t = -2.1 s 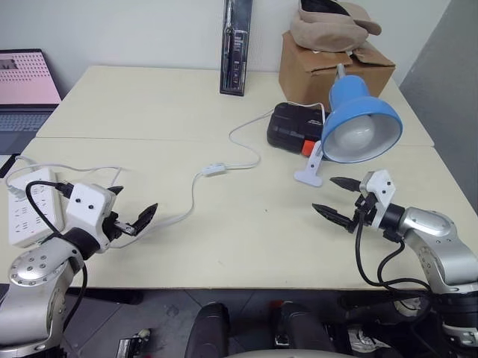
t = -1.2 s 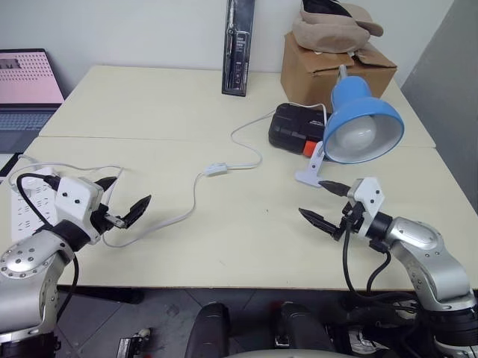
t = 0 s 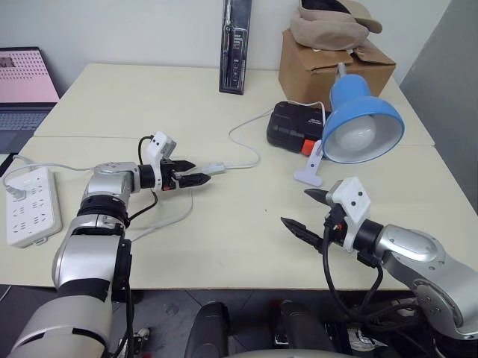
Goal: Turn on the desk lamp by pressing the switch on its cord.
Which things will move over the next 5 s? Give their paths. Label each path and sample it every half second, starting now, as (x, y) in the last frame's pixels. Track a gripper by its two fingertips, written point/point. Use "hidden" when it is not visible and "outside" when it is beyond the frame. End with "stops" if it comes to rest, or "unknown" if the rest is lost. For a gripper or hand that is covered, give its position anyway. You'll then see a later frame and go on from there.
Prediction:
white inline cord switch: (214, 170) (220, 171) (222, 166) (211, 189) (211, 188) (226, 184) (244, 179) (261, 175) (262, 178) stops
left gripper: (196, 165)/(211, 177) (210, 173)/(218, 181) (214, 173)/(218, 177) (202, 195)/(208, 204) (202, 188)/(211, 201) (219, 180)/(228, 194) (238, 174)/(246, 188) (257, 169)/(264, 182) (258, 172)/(265, 186) stops
right gripper: (303, 191)/(280, 217) (305, 194)/(282, 220) (308, 195)/(284, 221) (306, 198)/(282, 224) (305, 196)/(281, 223) (291, 196)/(274, 214) (275, 197)/(265, 203) (258, 197)/(256, 192) (271, 182)/(266, 172) (267, 186)/(259, 167) (263, 181)/(257, 169)

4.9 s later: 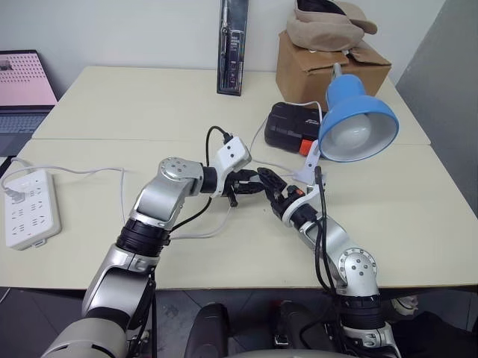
white inline cord switch: (264, 178) (265, 179) (265, 179) (264, 179) (264, 178) (264, 178) (264, 179) (264, 179) (262, 180) (251, 183) (240, 186)
left gripper: (258, 173)/(266, 186) (260, 174)/(267, 187) (260, 173)/(267, 187) (260, 173)/(267, 186) (259, 173)/(266, 186) (259, 173)/(266, 186) (259, 173)/(266, 187) (259, 174)/(266, 188) (257, 174)/(264, 189) (244, 177)/(251, 193) (230, 180)/(238, 197)
right gripper: (263, 181)/(257, 168) (263, 181)/(260, 172) (265, 183)/(261, 170) (265, 183)/(260, 169) (262, 181)/(258, 171) (263, 181)/(260, 173) (263, 181)/(260, 173) (263, 182)/(260, 172) (268, 188)/(261, 173) (276, 195)/(262, 201) (285, 201)/(264, 228)

